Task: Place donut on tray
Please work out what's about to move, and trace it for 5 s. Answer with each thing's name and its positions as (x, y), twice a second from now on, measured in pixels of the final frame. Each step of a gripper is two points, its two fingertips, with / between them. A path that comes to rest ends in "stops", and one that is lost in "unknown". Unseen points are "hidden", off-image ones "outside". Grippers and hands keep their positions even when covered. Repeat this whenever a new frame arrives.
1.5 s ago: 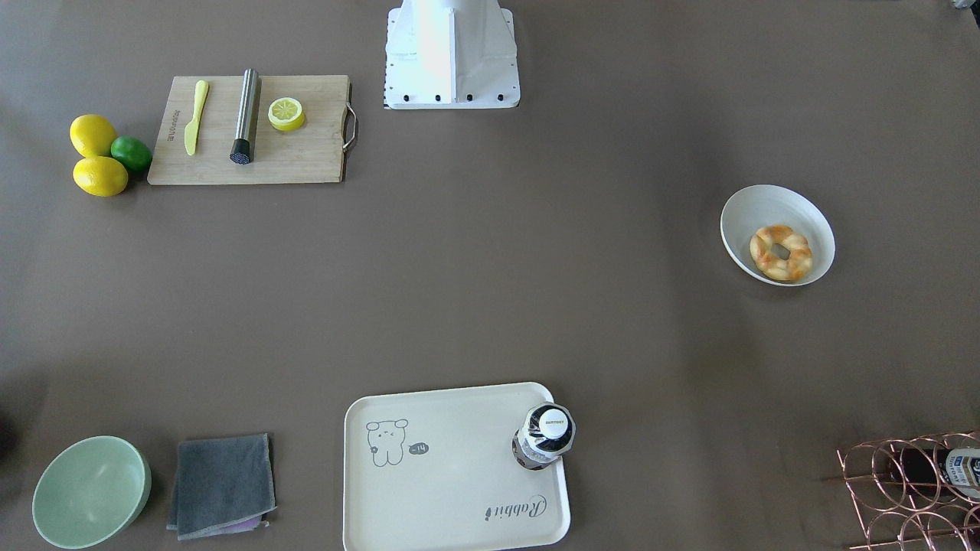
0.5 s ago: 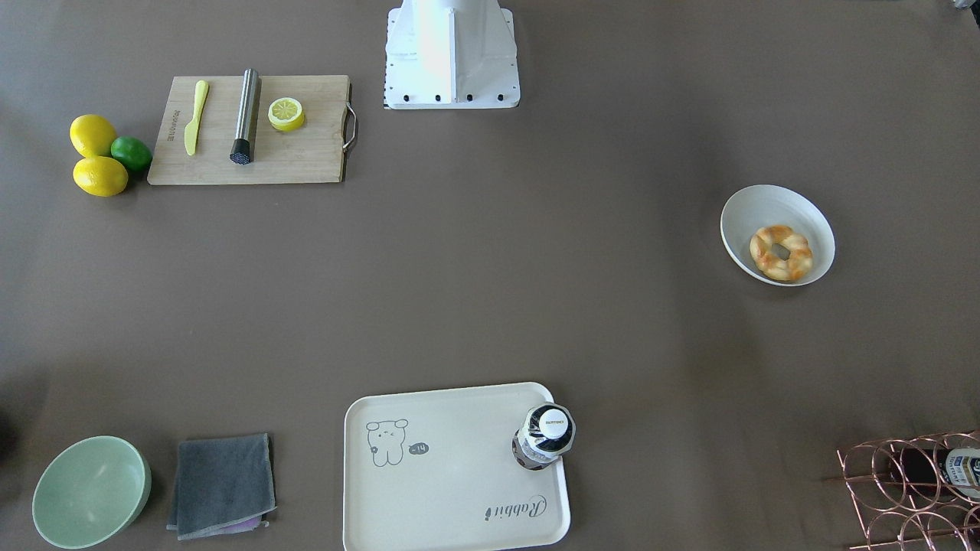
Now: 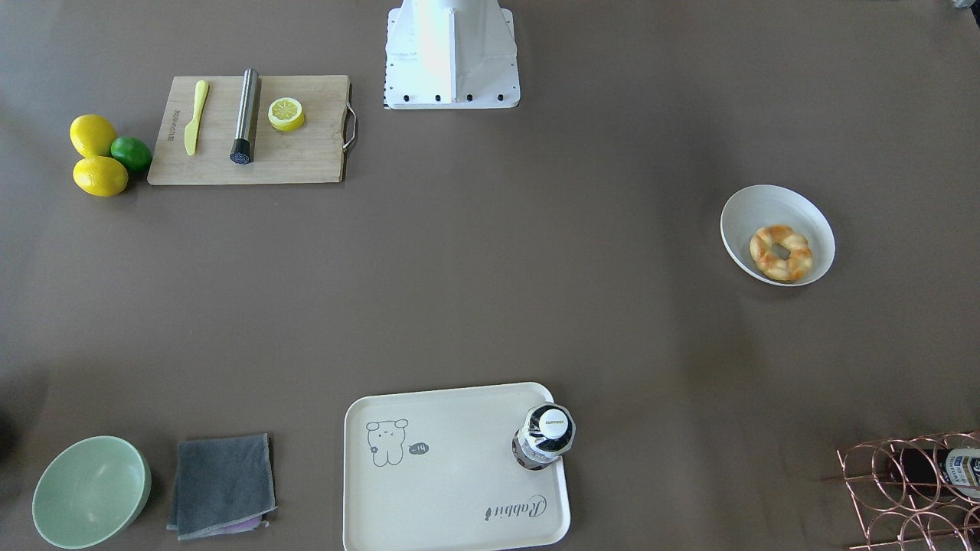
robot's left gripper: outside outside outside outside outside outside outside/(946, 238) (935, 257)/(885, 249) (871, 261)/(827, 254) (858, 265)/(814, 258) (848, 262)/(819, 256)

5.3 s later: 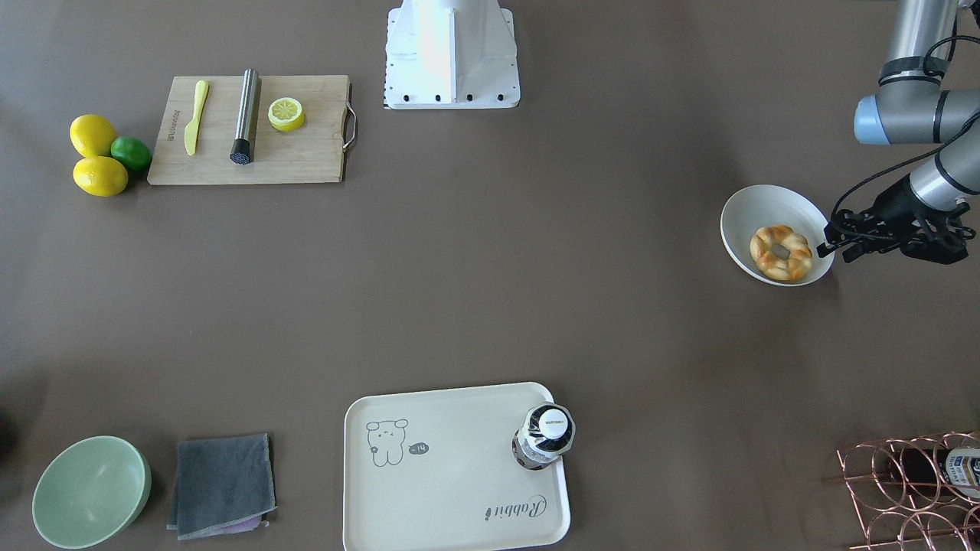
white plate: (778, 236) (774, 235) (763, 235) (748, 236) (732, 237) (683, 238) (623, 238) (569, 238) (523, 236) (482, 232) (446, 225)
golden twisted donut: (781, 253) (779, 253) (767, 254) (752, 255) (737, 257) (689, 258) (632, 259) (581, 260) (536, 258) (497, 253) (463, 245)
robot's left gripper: (844, 259)/(819, 254) (833, 251)/(814, 247) (823, 247)/(822, 247) (807, 241)/(805, 241) (789, 248)/(788, 247) (769, 233)/(768, 233) (709, 237)/(708, 237) (631, 234)/(630, 234) (583, 229)/(581, 229) (558, 225)/(556, 225) (518, 213)/(517, 213)
robot's right gripper: outside outside outside outside outside outside (68, 259)/(10, 267) (158, 262)/(103, 268) (245, 248)/(195, 254) (319, 231)/(268, 240) (346, 224)/(294, 236)

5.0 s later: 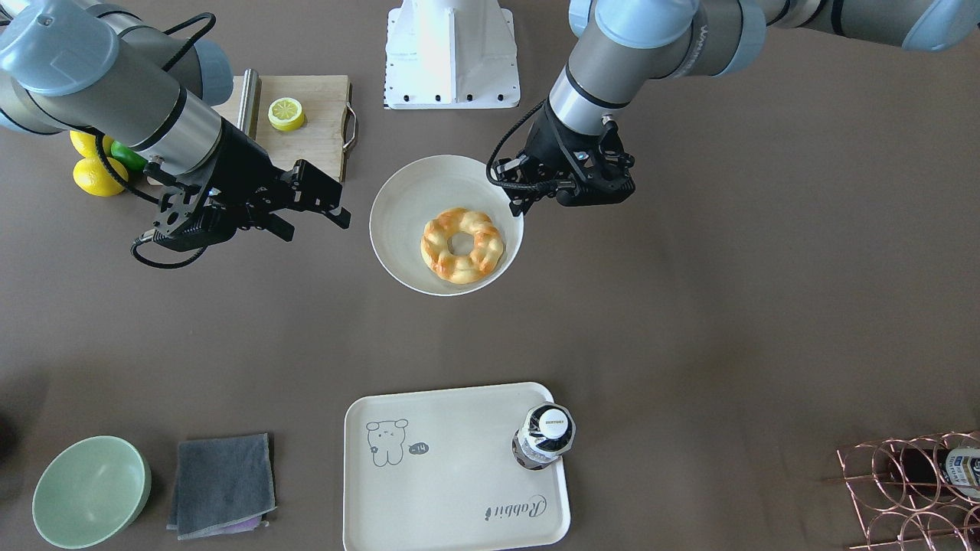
white plate: (446, 225) (427, 224) (409, 222) (404, 228) (401, 234) (400, 239) (402, 242) (402, 244) (402, 246) (401, 248) (402, 255)
golden twisted donut: (462, 245) (444, 243) (426, 242) (422, 247) (419, 253) (419, 257) (421, 259) (418, 262) (414, 265) (410, 267) (410, 275)
robot's left gripper: (517, 213)/(516, 213) (486, 201)/(485, 201) (479, 206)/(477, 206) (479, 211)/(477, 211) (475, 214)/(473, 215) (471, 220)/(469, 220) (471, 222)/(469, 222) (485, 217)/(455, 223) (499, 208)/(442, 217) (522, 208)/(465, 218) (600, 202)/(544, 211)
robot's right gripper: (346, 224)/(294, 236) (351, 226)/(304, 237) (352, 226)/(317, 234) (350, 225)/(318, 233) (347, 226)/(317, 233) (342, 228)/(322, 232) (333, 231)/(331, 231) (333, 231)/(331, 231) (330, 234)/(329, 234) (333, 239)/(331, 239) (339, 240)/(337, 240)

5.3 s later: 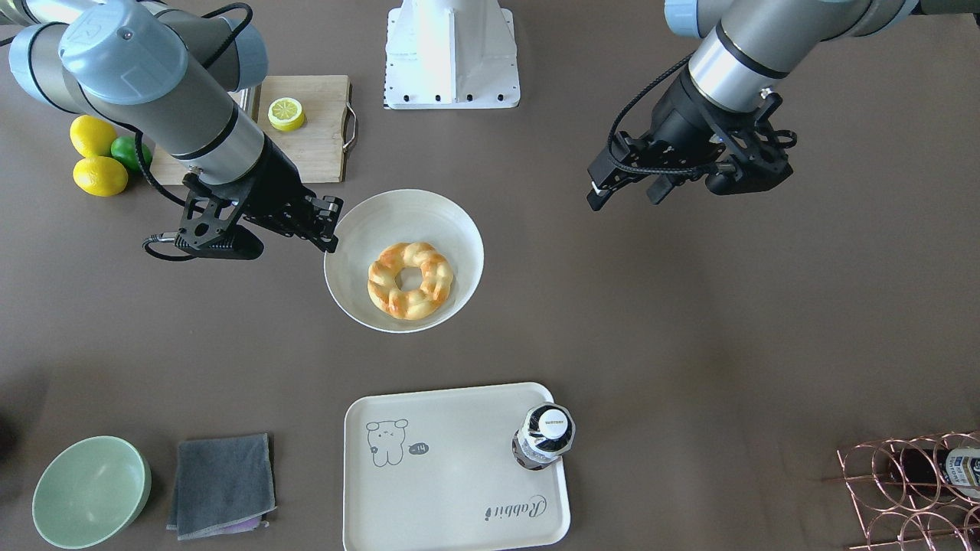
white plate: (403, 260) (394, 331) (391, 398) (414, 445) (420, 458) (423, 465) stops
golden twisted donut: (410, 280) (400, 351) (394, 418) (415, 466) (419, 478) (420, 483) stops
robot's left gripper: (650, 202)/(595, 207) (744, 210)/(689, 212) (864, 216)/(803, 216) outside/(950, 215) outside outside outside outside outside outside outside
robot's right gripper: (332, 248)/(330, 248) (317, 298)/(315, 298) (325, 369)/(324, 368) (352, 412)/(350, 411) (357, 434)/(355, 433) (374, 437)/(362, 432) (359, 438)/(308, 422) (265, 381)/(203, 364) (95, 304)/(14, 295) outside outside

